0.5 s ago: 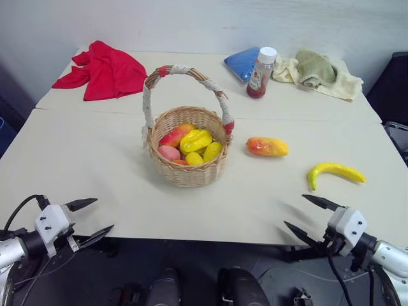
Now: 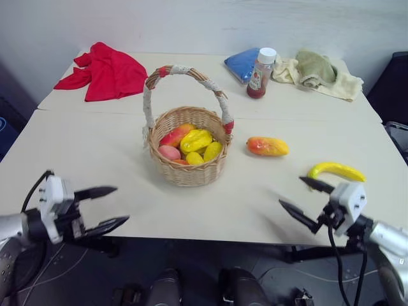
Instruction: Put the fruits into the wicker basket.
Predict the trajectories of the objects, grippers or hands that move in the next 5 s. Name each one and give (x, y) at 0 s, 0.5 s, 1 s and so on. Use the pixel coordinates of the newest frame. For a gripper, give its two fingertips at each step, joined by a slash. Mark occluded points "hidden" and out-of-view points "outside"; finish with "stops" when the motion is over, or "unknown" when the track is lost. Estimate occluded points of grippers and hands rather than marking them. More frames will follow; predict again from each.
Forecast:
orange-yellow papaya: (267, 147) (262, 145) (257, 143) (235, 143) (198, 146) (190, 145) (188, 145) (184, 146) (184, 146) (181, 147) (176, 149)
yellow banana: (335, 172) (332, 170) (328, 168) (328, 168) (326, 166) (331, 169) (326, 167) (320, 166) (315, 169) (290, 163) (189, 139)
wicker basket: (188, 137) (184, 137) (180, 138) (178, 138) (175, 138) (182, 137) (178, 138) (173, 139) (173, 139) (170, 139) (168, 139)
left gripper: (118, 188)/(129, 217) (131, 166)/(145, 194) (145, 145)/(161, 170) (140, 149)/(156, 174) (127, 162)/(144, 187) (142, 150)/(158, 178) (165, 149)/(177, 177) (166, 152)/(178, 181) (160, 152)/(172, 180) (146, 157)/(161, 183) (123, 170)/(142, 192)
right gripper: (299, 177)/(279, 200) (283, 159)/(266, 177) (267, 142)/(253, 154) (241, 136)/(228, 153) (198, 130)/(186, 158) (236, 144)/(223, 173) (339, 175)/(310, 193) (348, 181)/(321, 195) (329, 170)/(313, 181) (296, 155)/(286, 165) (199, 137)/(190, 144)

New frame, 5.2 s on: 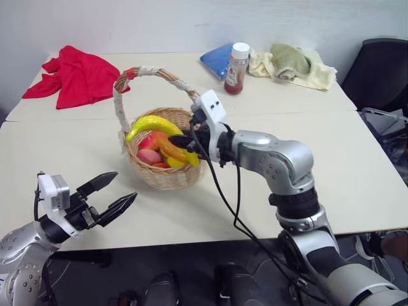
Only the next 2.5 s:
orange-yellow papaya: (173, 149) (174, 147) (174, 145) (187, 144) (241, 132) (302, 113)
yellow banana: (164, 133) (163, 136) (163, 139) (173, 141) (226, 126) (290, 103)
wicker basket: (164, 138) (165, 138) (165, 138) (179, 138) (240, 123) (309, 102)
left gripper: (118, 172)/(137, 193) (119, 166)/(139, 187) (120, 160)/(141, 182) (126, 152)/(147, 175) (145, 142)/(162, 167) (164, 136)/(175, 161)
right gripper: (177, 131)/(168, 138) (183, 123)/(176, 136) (190, 115)/(184, 133) (206, 117)/(202, 132) (265, 114)/(262, 120) (335, 101)/(328, 105)

